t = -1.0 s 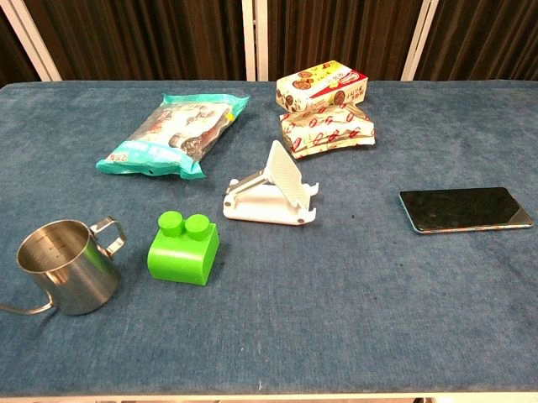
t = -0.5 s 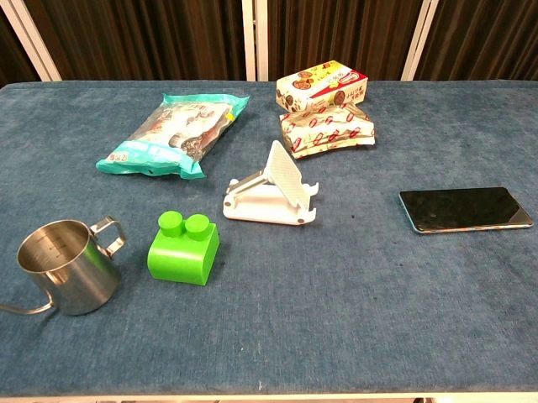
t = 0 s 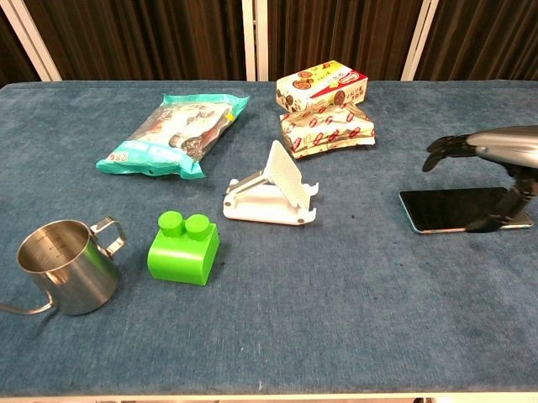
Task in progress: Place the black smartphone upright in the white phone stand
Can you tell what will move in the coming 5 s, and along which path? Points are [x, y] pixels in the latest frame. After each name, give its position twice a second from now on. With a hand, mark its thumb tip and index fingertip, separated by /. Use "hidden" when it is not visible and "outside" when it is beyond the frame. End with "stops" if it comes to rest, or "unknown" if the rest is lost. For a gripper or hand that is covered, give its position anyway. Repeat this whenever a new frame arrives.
black smartphone: [465, 210] [465, 210] [462, 208] [452, 200] [430, 179] [355, 126] [292, 108] [272, 125] [272, 134] [275, 145] [276, 153]
five-fingered robot hand: [467, 229]/[425, 169] [446, 233]/[409, 186] [435, 233]/[403, 187] [422, 221]/[397, 174] [404, 194]/[382, 145] [335, 123]/[322, 64] [270, 96]/[272, 37] [247, 114]/[251, 58] [246, 127]/[249, 69] [251, 134]/[256, 72] [303, 125]/[302, 45]

